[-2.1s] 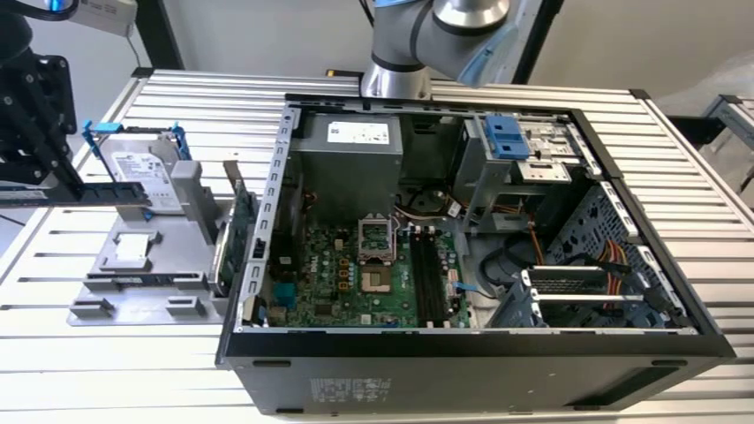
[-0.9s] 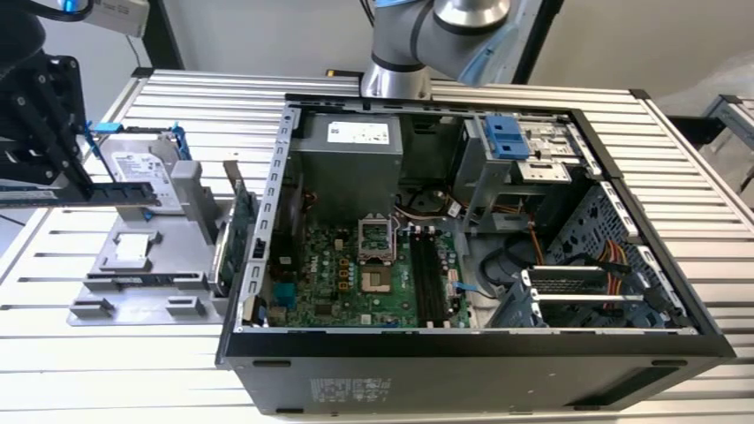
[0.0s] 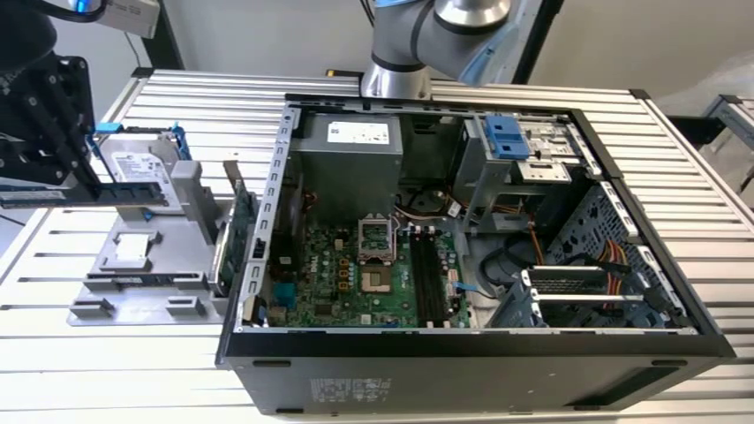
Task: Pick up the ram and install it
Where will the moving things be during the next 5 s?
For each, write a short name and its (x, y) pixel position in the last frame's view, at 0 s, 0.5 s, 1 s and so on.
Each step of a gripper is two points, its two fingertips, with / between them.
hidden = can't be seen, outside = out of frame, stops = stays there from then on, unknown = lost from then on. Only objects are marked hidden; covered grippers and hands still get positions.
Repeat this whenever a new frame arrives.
RAM stick: (74, 194) (76, 194) (79, 194) (81, 194) (83, 194) (85, 194) stops
black robot gripper: (79, 197)/(82, 191) (81, 197)/(85, 191) (83, 197)/(87, 191) (86, 197)/(89, 191) (88, 197)/(91, 191) (90, 196)/(93, 190) (91, 196)/(95, 190) stops

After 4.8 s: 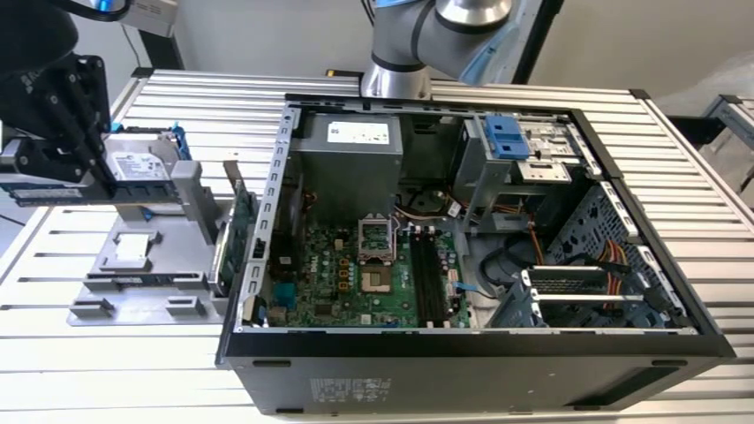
RAM stick: (91, 193) (91, 193) (93, 193) (94, 193) (97, 193) (98, 193) (99, 193) (101, 193) stops
black robot gripper: (95, 196)/(99, 190) (97, 196)/(101, 190) (99, 196)/(102, 190) (100, 196)/(104, 190) (102, 196)/(106, 190) (104, 196)/(107, 190) (105, 196)/(109, 190) (107, 196)/(110, 190) stops

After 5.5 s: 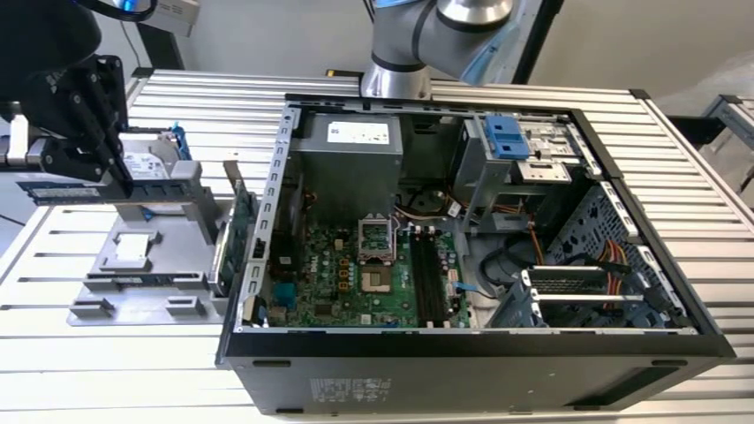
RAM stick: (108, 192) (110, 192) (113, 192) (115, 192) (117, 192) (120, 192) (124, 192) (127, 192) (130, 192) stops
black robot gripper: (113, 196)/(117, 190) (115, 196)/(119, 190) (117, 196)/(121, 190) (119, 196)/(123, 190) (122, 196)/(126, 190) (125, 196)/(129, 190) (128, 196)/(132, 190) (131, 196)/(135, 190) (135, 196)/(138, 190) (138, 196)/(142, 190) (141, 196)/(145, 190)

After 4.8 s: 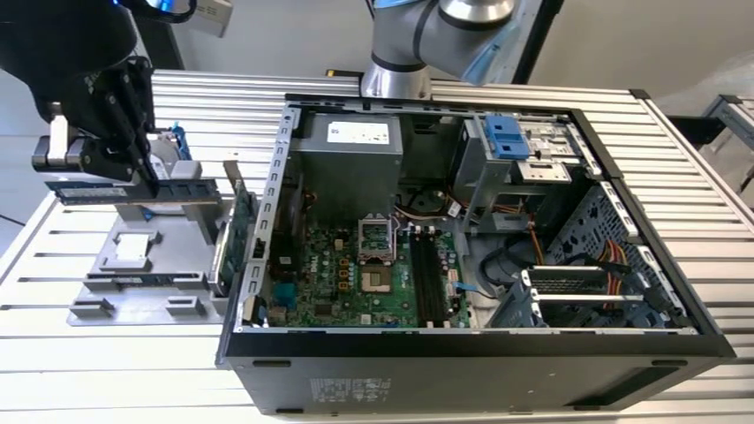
RAM stick: (134, 192) (137, 192) (140, 192) (144, 192) (147, 192) (150, 192) (153, 192) (155, 192) (158, 192) stops
black robot gripper: (140, 196)/(144, 190) (143, 196)/(146, 190) (146, 196)/(148, 190) (149, 196)/(151, 190) (152, 196)/(154, 190) (155, 196)/(158, 190) (158, 196)/(161, 190) (161, 196)/(163, 190) (164, 196)/(166, 190) stops

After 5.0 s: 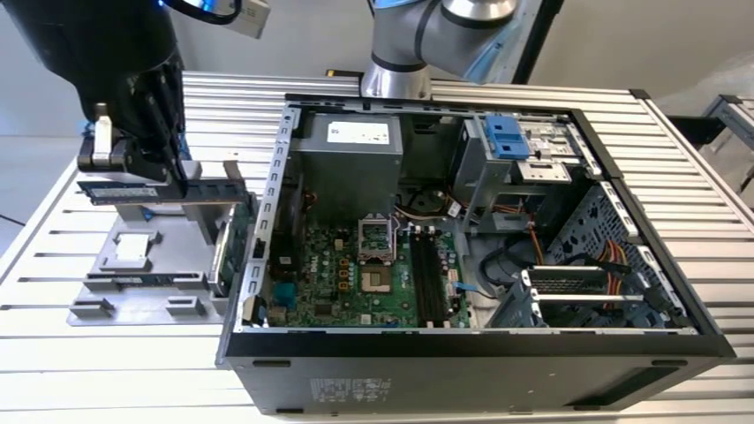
RAM stick: (164, 192) (167, 192) (171, 192) (174, 192) (179, 192) (183, 192) (187, 192) (191, 192) (194, 192) (198, 192) (202, 192)
black robot gripper: (170, 196)/(172, 190) (173, 196)/(175, 190) (177, 196)/(179, 190) (180, 196)/(183, 190) (184, 196)/(187, 190) (188, 196)/(191, 190) (193, 196)/(195, 190) (197, 196)/(199, 190) (201, 196)/(204, 190) (205, 196)/(208, 190) (209, 196)/(211, 190)

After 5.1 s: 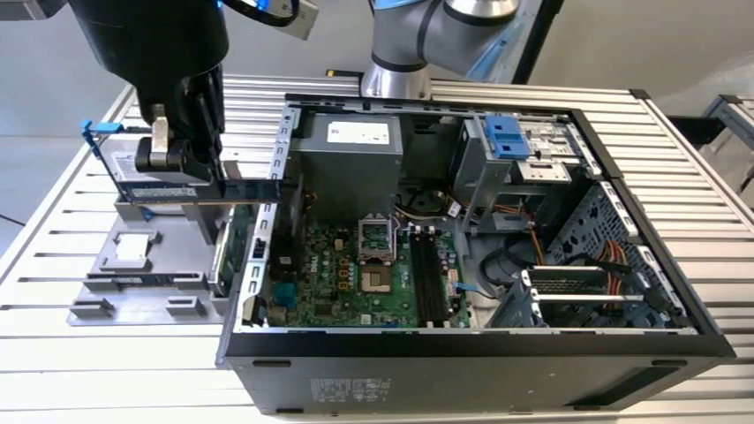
RAM stick: (203, 192) (207, 192) (211, 192) (214, 192) (217, 192) (220, 192) (224, 192) (227, 192) (232, 192) stops
black robot gripper: (210, 196)/(212, 190) (214, 196)/(216, 190) (218, 196)/(220, 190) (222, 196)/(224, 190) (225, 196)/(227, 190) (228, 196)/(231, 190) (232, 196)/(234, 190) (235, 196)/(238, 190) (240, 196)/(242, 190) stops

